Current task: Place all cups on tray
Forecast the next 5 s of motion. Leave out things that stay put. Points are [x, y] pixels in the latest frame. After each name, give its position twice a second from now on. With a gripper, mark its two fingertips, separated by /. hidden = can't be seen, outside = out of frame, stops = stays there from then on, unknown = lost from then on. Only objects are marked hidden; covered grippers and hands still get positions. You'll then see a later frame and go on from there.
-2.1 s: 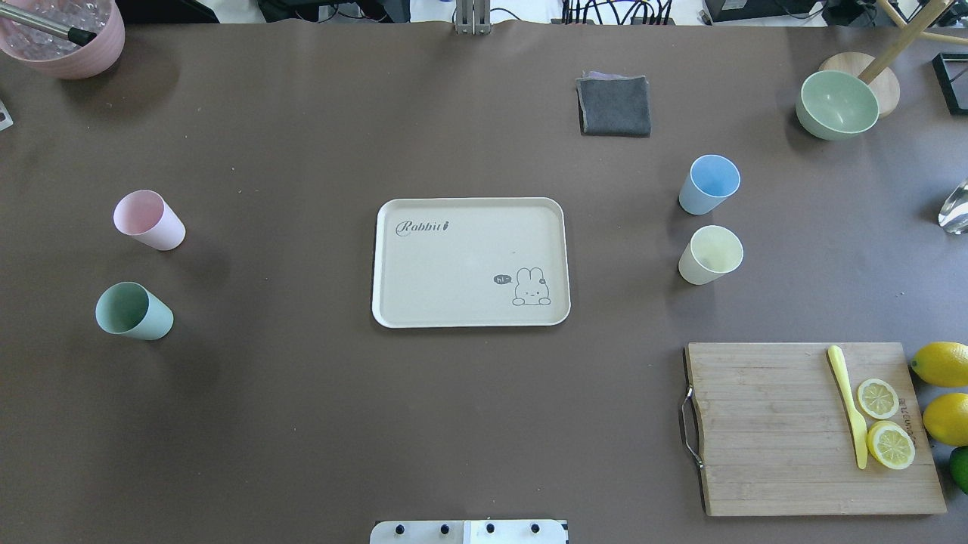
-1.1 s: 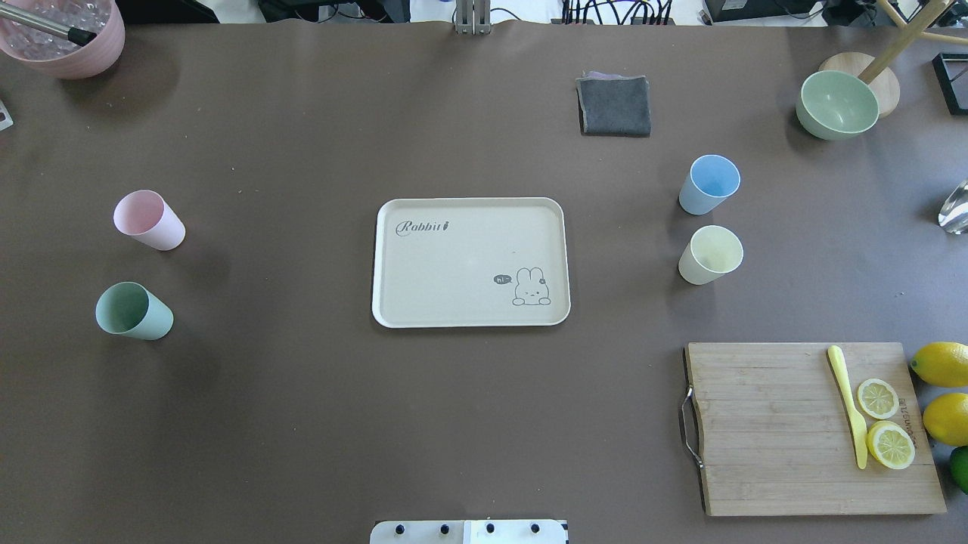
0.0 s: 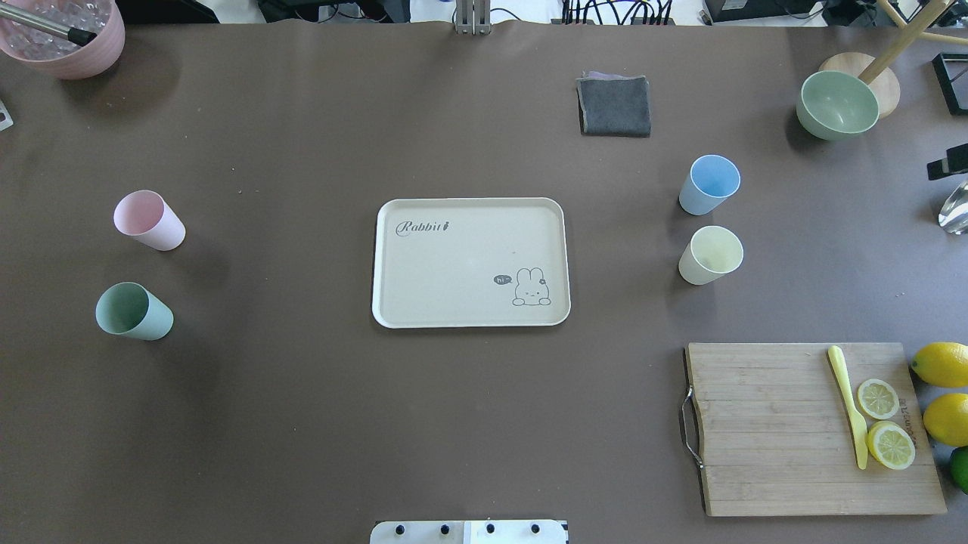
green cup: [135, 311] [135, 311] [135, 311] [135, 311] [135, 312] [137, 313] [176, 283] [267, 240] [367, 261] [399, 280] [400, 281]
robot's left gripper: outside outside/[19, 193] [63, 252]/[110, 257] [85, 303]/[111, 308] [100, 318]/[114, 321] [107, 309]/[108, 309] [131, 287]/[132, 287] [240, 229]/[241, 230] [350, 262]/[351, 262] [377, 274]/[378, 275] [369, 272]/[406, 276]
robot's right gripper: [932, 174]/outside [826, 205]/[887, 211] [791, 229]/[852, 236] [787, 238]/[848, 244] [778, 249]/[838, 253] [760, 253]/[805, 256] [736, 247]/[775, 251] [733, 249]/[773, 253] [730, 251]/[772, 255] [727, 252]/[769, 256] [716, 252]/[756, 256]

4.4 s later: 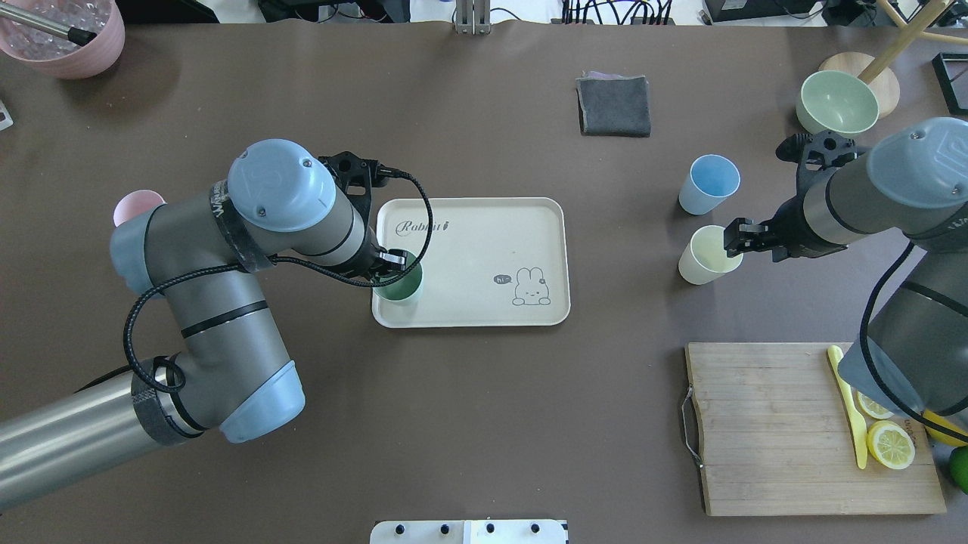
pale yellow cup: [711, 254] [711, 254] [711, 254] [711, 254] [700, 252] [676, 234] [633, 225] [581, 233] [563, 244] [552, 254] [545, 262]
robot's left gripper: [374, 274]/[375, 274] [372, 275]/[403, 278] [353, 254]/[412, 259] [331, 217]/[392, 219] [256, 156]/[318, 161] [174, 131]/[234, 144] [125, 137]/[179, 155] [107, 161]/[154, 179] [117, 176]/[161, 188] [110, 180]/[153, 191] [94, 198]/[133, 210]
robot's right gripper: [729, 251]/[771, 255] [720, 254]/[760, 257] [716, 246]/[751, 250] [719, 246]/[746, 249] [725, 250]/[726, 250] [707, 237]/[709, 238] [660, 214]/[662, 215] [606, 230]/[608, 230] [589, 243]/[591, 243] [582, 252]/[584, 252] [570, 264]/[571, 264]

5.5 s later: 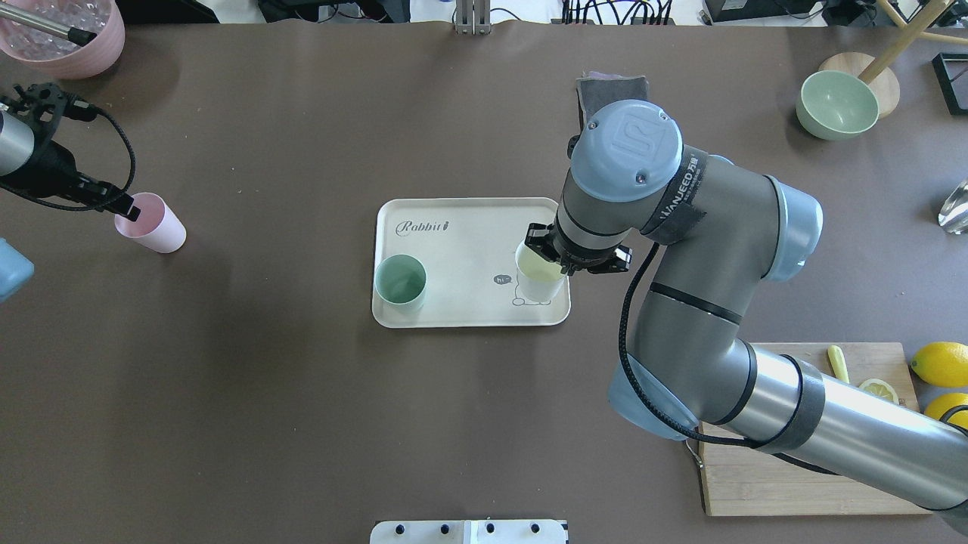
pink cup: [150, 222] [151, 224] [152, 225] [153, 224] [180, 199] [256, 168] [348, 194] [392, 221] [407, 227] stops
robot's left gripper: [104, 205]/[136, 215] [126, 215]/[128, 216] [127, 215]/[128, 216] [128, 213]/[129, 214] [149, 186]/[150, 186] [231, 158]/[232, 158] [324, 187]/[325, 187] [370, 217]/[372, 217] [381, 216]/[395, 216] [300, 143]/[360, 143] [106, 29]/[178, 40]
robot's right gripper: [566, 267]/[567, 268] [561, 270]/[563, 270] [556, 265]/[559, 265] [545, 252]/[576, 261] [547, 217]/[608, 234] [642, 173]/[707, 181] [729, 137]/[792, 137] [748, 128]/[805, 127] [750, 131]/[805, 129] [730, 140]/[784, 138] [718, 172]/[769, 170]

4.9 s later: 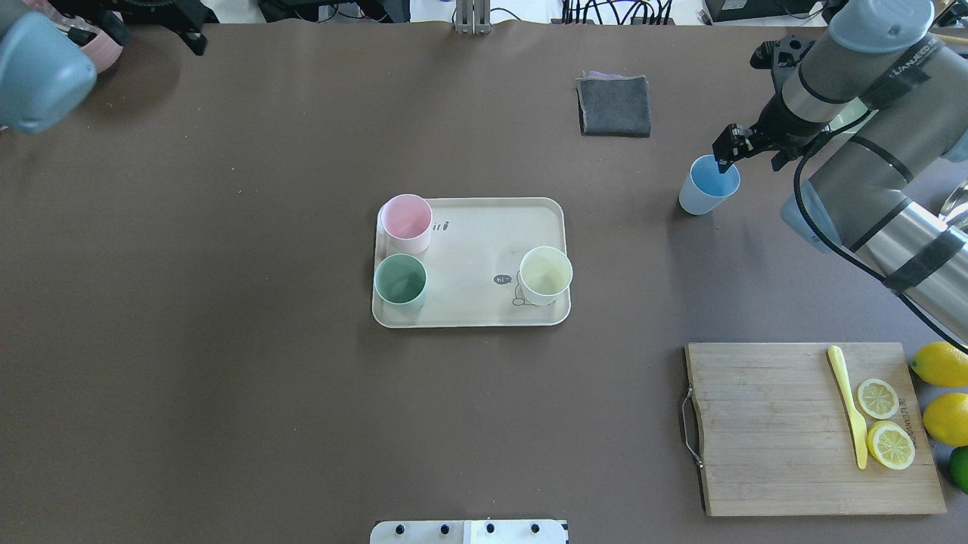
blue cup: [709, 184] [705, 184] [649, 168] [576, 177] [524, 207] [521, 228] stops
robot's left gripper: [127, 39]/[198, 49] outside/[7, 0] outside outside outside outside outside outside outside outside outside
robot's right gripper: [720, 167]/[771, 165] [710, 194]/[733, 194] [686, 174]/[688, 174] [582, 182]/[584, 182] [545, 215]/[547, 215] [538, 232]/[541, 233] [522, 197]/[565, 209] [596, 144]/[657, 155] [803, 124]/[868, 121] outside outside

